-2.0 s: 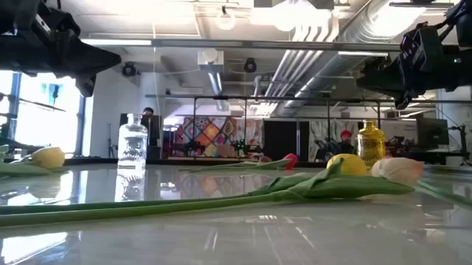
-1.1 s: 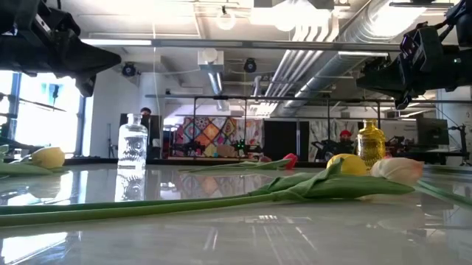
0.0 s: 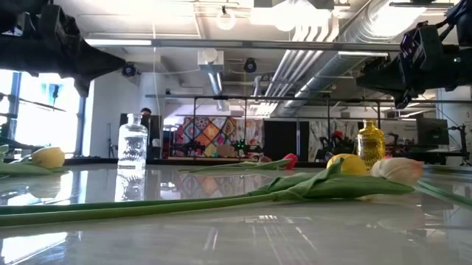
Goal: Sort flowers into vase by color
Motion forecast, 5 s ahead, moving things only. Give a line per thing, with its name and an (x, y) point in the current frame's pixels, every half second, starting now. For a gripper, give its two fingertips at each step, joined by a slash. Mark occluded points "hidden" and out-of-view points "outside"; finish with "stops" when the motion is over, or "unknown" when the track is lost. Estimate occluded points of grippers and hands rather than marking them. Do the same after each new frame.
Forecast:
robot's left gripper: (126, 63)/(126, 63) (127, 58)/(127, 58) (126, 48)/(126, 48) (130, 38)/(130, 38) (142, 35)/(142, 32) (148, 47)/(148, 44) (148, 77)/(149, 74) (150, 92)/(152, 89) (153, 106)/(155, 103) (158, 107)/(159, 104) (153, 113)/(154, 111)
robot's right gripper: (355, 83)/(355, 83) (353, 78)/(353, 78) (346, 92)/(349, 103) (341, 97)/(350, 110) (356, 95)/(364, 101) (387, 121)/(403, 125) (380, 140)/(399, 144) (378, 139)/(397, 143) (404, 148)/(427, 150) (390, 162)/(414, 164) (408, 159)/(431, 158)

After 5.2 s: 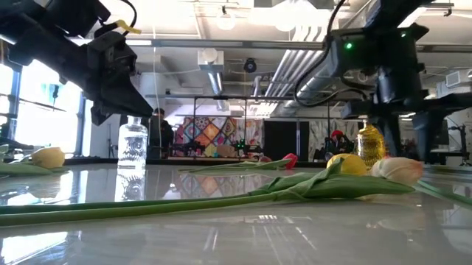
red tulip with green stem: (428, 188) (428, 188) (423, 181) (406, 161) (372, 124) (326, 70) (334, 42) (358, 39) (369, 46) (371, 53) (370, 62)
robot's left gripper: (152, 114)/(153, 112) (153, 104)/(153, 102) (138, 85)/(138, 82) (130, 60)/(130, 56) (123, 41)/(122, 38) (114, 60)/(114, 57) (117, 66)/(117, 63) stops
robot's right gripper: (396, 162)/(419, 161) (393, 181)/(414, 179) (399, 182)/(401, 181) (380, 160)/(381, 160) (354, 120)/(354, 120) (316, 52)/(316, 52) (328, 12)/(328, 12) (364, 10)/(364, 10) (375, 11)/(375, 11) (375, 24)/(375, 24) (374, 34)/(374, 34)

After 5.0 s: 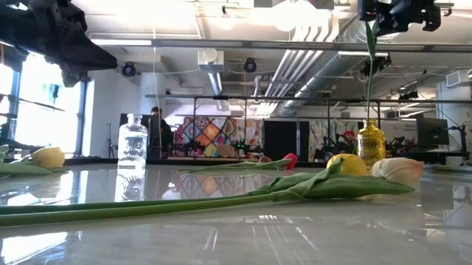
red tulip with green stem: (370, 63) (371, 75) (370, 85) (368, 95) (368, 97) (359, 92) (359, 95) (381, 101) (406, 125) (430, 163) (438, 173)
yellow glass vase: (371, 146) (371, 146) (359, 145) (340, 144) (323, 153) (319, 157) (323, 157) (323, 157) (319, 157) stops
robot's left gripper: (117, 66)/(117, 64) (117, 67)/(117, 65) (117, 67)/(117, 64) (117, 67)/(117, 64) (117, 66)/(117, 64) (117, 66)/(117, 63) (117, 66)/(117, 64) (117, 66)/(117, 64) (116, 67)/(116, 65) (113, 73)/(112, 70) (112, 79)/(111, 77)
robot's right gripper: (374, 36)/(374, 36) (375, 52)/(375, 52) (372, 54)/(372, 54) (372, 76)/(374, 76) (365, 76)/(369, 76) (356, 72)/(357, 72) (353, 86)/(353, 86) (367, 56)/(367, 56) (386, 124)/(386, 124) (419, 155)/(420, 156) (394, 149)/(418, 156)

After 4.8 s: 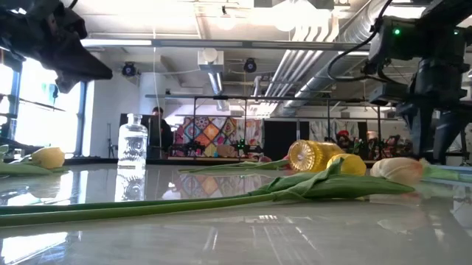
yellow glass vase: (316, 156) (315, 156) (314, 156) (317, 156) (322, 155) (327, 155) (337, 150) (354, 144) (378, 145) stops
robot's right gripper: (417, 155)/(433, 158) (349, 141)/(371, 152) (315, 135)/(343, 157) (316, 139)/(343, 161) (310, 156)/(340, 177) (317, 162)/(341, 177) (320, 142)/(342, 154) (338, 125)/(360, 127) (366, 132)/(390, 134) (364, 136)/(388, 135) (361, 137)/(386, 137)

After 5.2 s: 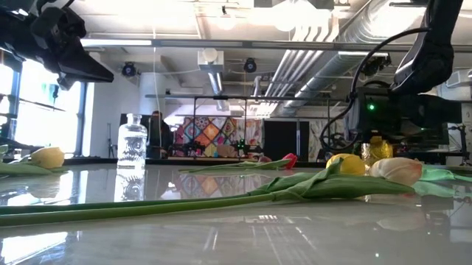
red tulip with green stem: (435, 174) (435, 174) (435, 174) (435, 174) (435, 174) (435, 174) (435, 174) (435, 174) (434, 172) (422, 151) (399, 119)
robot's right gripper: (360, 138)/(385, 138) (359, 142)/(389, 142) (362, 127)/(392, 129) (361, 96)/(392, 101) (374, 105)/(409, 113) (402, 152)/(444, 155) (405, 174)/(439, 176) (411, 181)/(428, 181) (416, 180)/(421, 180) (401, 160)/(401, 160) (366, 105)/(366, 105)

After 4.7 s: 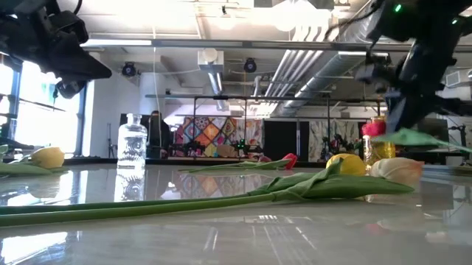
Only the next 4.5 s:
red tulip with green stem: (414, 138) (389, 106) (355, 68) (370, 44) (385, 21) (379, 29) (372, 37) (366, 51) (368, 72) (376, 81)
robot's right gripper: (389, 139)/(389, 140) (355, 85)/(355, 85) (347, 36)/(347, 36) outside outside (377, 0)/(377, 0) (366, 7)/(366, 7) (359, 19)/(359, 19) (363, 41)/(363, 41) (370, 53)/(370, 53)

